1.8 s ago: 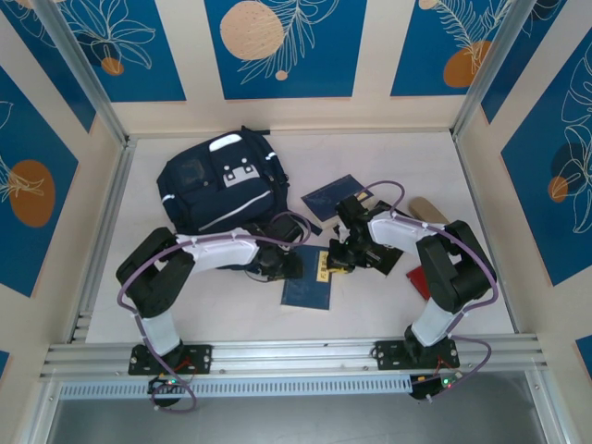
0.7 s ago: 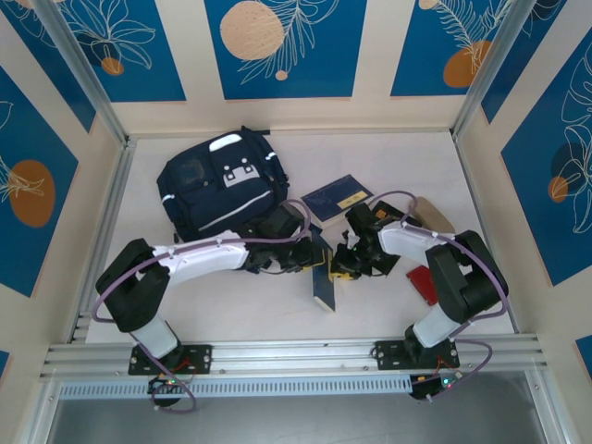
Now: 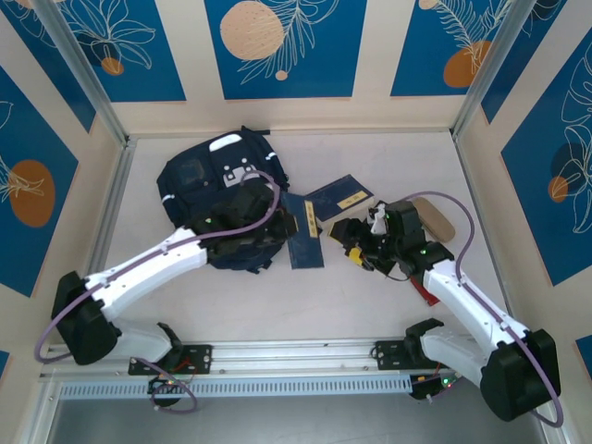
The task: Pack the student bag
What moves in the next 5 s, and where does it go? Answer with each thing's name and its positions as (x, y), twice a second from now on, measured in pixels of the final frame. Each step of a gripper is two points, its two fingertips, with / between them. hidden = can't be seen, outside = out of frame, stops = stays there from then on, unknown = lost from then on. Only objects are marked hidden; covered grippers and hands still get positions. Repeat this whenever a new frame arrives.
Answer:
navy backpack: (225, 200) (225, 200) (225, 200) (225, 200) (225, 200) (225, 200) (225, 200) (225, 200) (225, 197) (233, 199) (241, 201)
blue book with yellow label: (302, 231) (285, 188) (279, 187) (271, 183) (285, 188) (315, 191) (332, 196) (334, 201) (334, 203) (309, 206) (285, 208)
robot's left gripper: (291, 227)/(293, 226) (272, 187)/(273, 186) (267, 187)/(268, 186) (260, 185)/(261, 184) (256, 203)/(262, 193) (229, 211)/(255, 205) (237, 211)/(257, 220) (241, 215)/(252, 222) (246, 212)/(247, 213) (239, 178)/(240, 178) (237, 169)/(237, 169)
robot's right gripper: (329, 234)/(346, 252) (310, 217)/(314, 243) (302, 194)/(300, 216) (298, 195)/(297, 205) (305, 198)/(305, 199) (340, 194)/(341, 196) (348, 206)/(349, 207) (350, 211)/(351, 212) (350, 213)/(351, 215) (349, 214)/(350, 215) (312, 221)/(313, 222)

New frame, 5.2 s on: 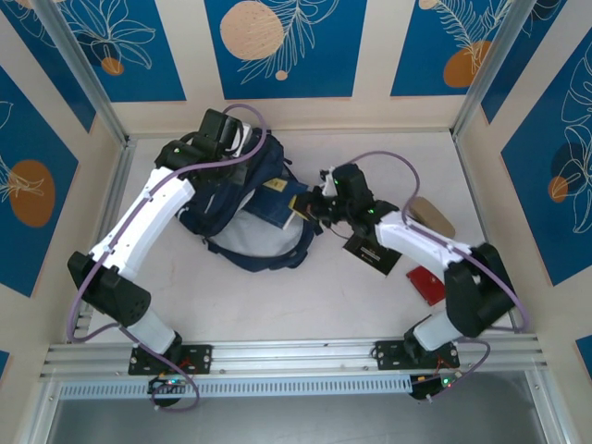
navy backpack: (243, 202) (245, 203) (244, 204) (239, 207) (221, 217) stops
blue book with yellow label: (275, 202) (252, 194) (244, 196) hidden hidden hidden hidden hidden hidden hidden hidden
dark navy book with yellow label: (338, 201) (338, 201) (338, 201) (338, 201) (338, 201) (338, 201) (336, 199) (336, 200) (336, 204) (338, 208) (342, 213)
robot's left gripper: (237, 165)/(237, 165) (237, 165)/(237, 165) (237, 167)/(237, 167) (233, 184)/(233, 184) (205, 210)/(230, 217) (194, 211)/(230, 212) (193, 214)/(229, 214) (193, 215)/(229, 216) (201, 212)/(236, 213) (205, 214)/(240, 215) (206, 215)/(241, 215)
robot's right gripper: (292, 206)/(293, 207) (256, 193)/(257, 195) (249, 194)/(258, 205) (275, 212)/(285, 223) (330, 220)/(349, 230) (330, 201)/(349, 211) (310, 197)/(330, 202) (313, 216)/(333, 219) (322, 223)/(345, 225) (304, 200)/(328, 201) (297, 197)/(324, 197)

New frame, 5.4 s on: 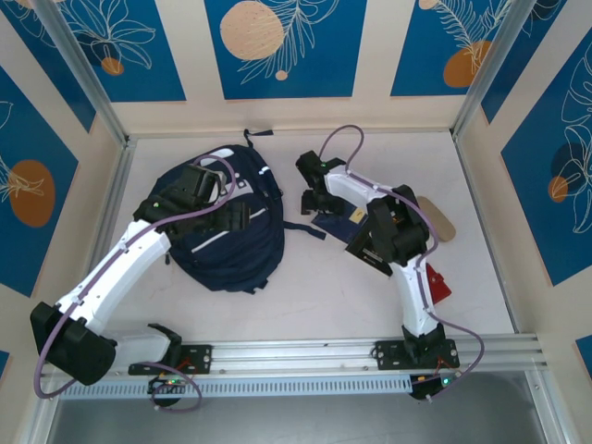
dark navy book with yellow label: (344, 216) (347, 237) (347, 249) (347, 249) (343, 250) (333, 253) (326, 255) stops
black book with antler design: (382, 240) (394, 249) (400, 253) (399, 253) (394, 252) (384, 252) (383, 252) (394, 253) stops
red wallet: (428, 285) hidden hidden (445, 290) stops
robot's left gripper: (206, 215)/(241, 215) (212, 218)/(246, 216) (252, 232)/(278, 231) (291, 242)/(312, 243) (299, 249)/(316, 249) (299, 254)/(314, 254) (298, 259)/(312, 259) (299, 259)/(311, 259) (306, 261)/(318, 260) stops
robot's right gripper: (312, 212)/(334, 212) (320, 243)/(342, 244) (337, 235)/(358, 240) (360, 237)/(375, 242) (356, 239)/(367, 242) (341, 246)/(352, 247) (340, 244)/(362, 248) (344, 244)/(360, 248) (347, 259)/(354, 261) stops

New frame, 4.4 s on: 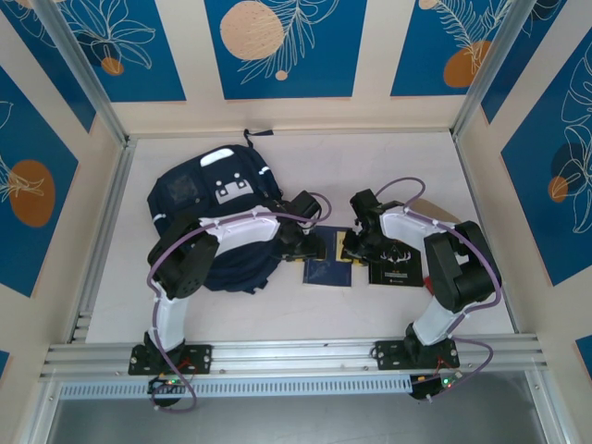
dark navy book with yellow label: (328, 256) (327, 255) (330, 254) (335, 252) (325, 241) (292, 190) (273, 162) (269, 161) (284, 167) (320, 176) (334, 193)
robot's left gripper: (305, 260)/(321, 259) (303, 262)/(322, 260) (310, 259)/(320, 257) (325, 253)/(332, 251) (317, 244)/(320, 244) (276, 191)/(278, 190) (273, 173)/(274, 171) (268, 177)/(269, 175) (264, 183)/(266, 177) (233, 203)/(261, 194) (219, 222)/(251, 232)
robot's right gripper: (346, 260)/(352, 262) (345, 260)/(351, 262) (345, 260)/(351, 263) (343, 260)/(350, 263) (340, 249)/(359, 258) (317, 202)/(330, 223) (291, 179)/(293, 206) (288, 170)/(287, 183) (286, 178)/(286, 180) (332, 190)/(333, 192) (354, 216)/(356, 218)

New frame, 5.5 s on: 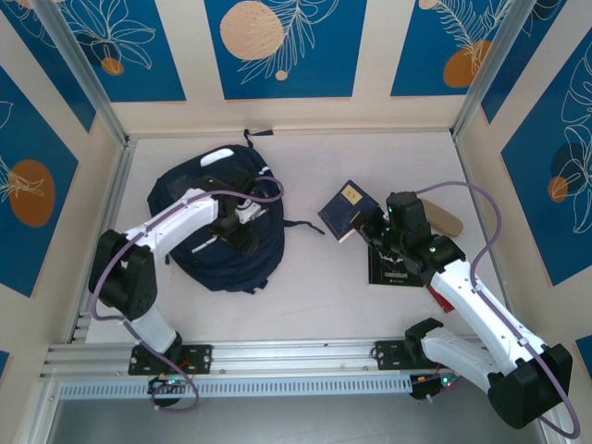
navy backpack: (221, 217) (221, 217) (227, 217) (233, 216) (237, 216) (242, 216) (242, 217) (242, 217) (236, 221) (230, 224) (227, 225)
dark navy book with yellow label: (349, 211) (351, 212) (332, 214) (314, 216) (292, 213) (267, 208) hidden hidden hidden hidden hidden
robot's left gripper: (223, 236)/(246, 249) (230, 239)/(243, 247) (231, 227)/(232, 227) (225, 195)/(225, 195) (233, 187)/(233, 187) (237, 187)/(237, 187) (236, 185)/(236, 185) (235, 185)/(235, 185) (230, 191)/(230, 191) (206, 216)/(233, 217) (203, 213)/(238, 211)
robot's right gripper: (356, 220)/(357, 222) (357, 221)/(359, 223) (358, 225)/(359, 227) (340, 225)/(342, 226) (302, 235)/(303, 236) (271, 215)/(272, 216) (254, 210)/(255, 212) (238, 208)/(248, 220) (261, 226)/(274, 238) (331, 223)/(359, 232) (379, 224)/(410, 237)

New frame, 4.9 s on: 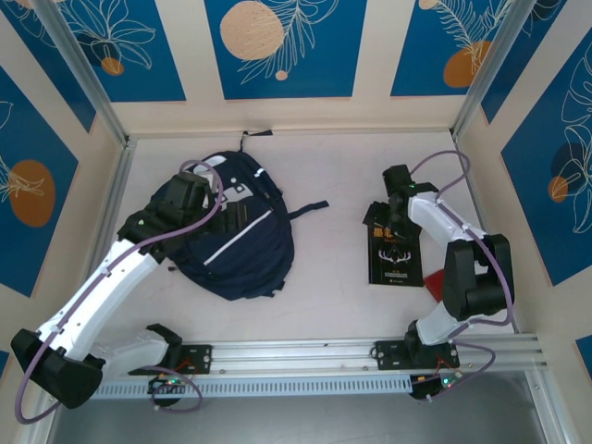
black book with antler design: (394, 253) (394, 253) (389, 253) (356, 259) (347, 261) (346, 261) (345, 261) (345, 261) (346, 260) (351, 259) (355, 258)
robot's left gripper: (203, 213)/(237, 212) (208, 215)/(243, 212) (218, 217)/(251, 214) (264, 234)/(293, 234) (305, 252)/(328, 254) (314, 260)/(330, 262) (315, 265)/(331, 266) (319, 269)/(335, 269) (323, 263)/(338, 261) (330, 262)/(344, 256) (338, 258)/(349, 252)
robot's right gripper: (372, 224)/(403, 236) (393, 229)/(422, 244) (388, 234)/(414, 248) (348, 246)/(375, 257) (361, 247)/(384, 258) (359, 261)/(376, 268) (358, 263)/(371, 269) stops

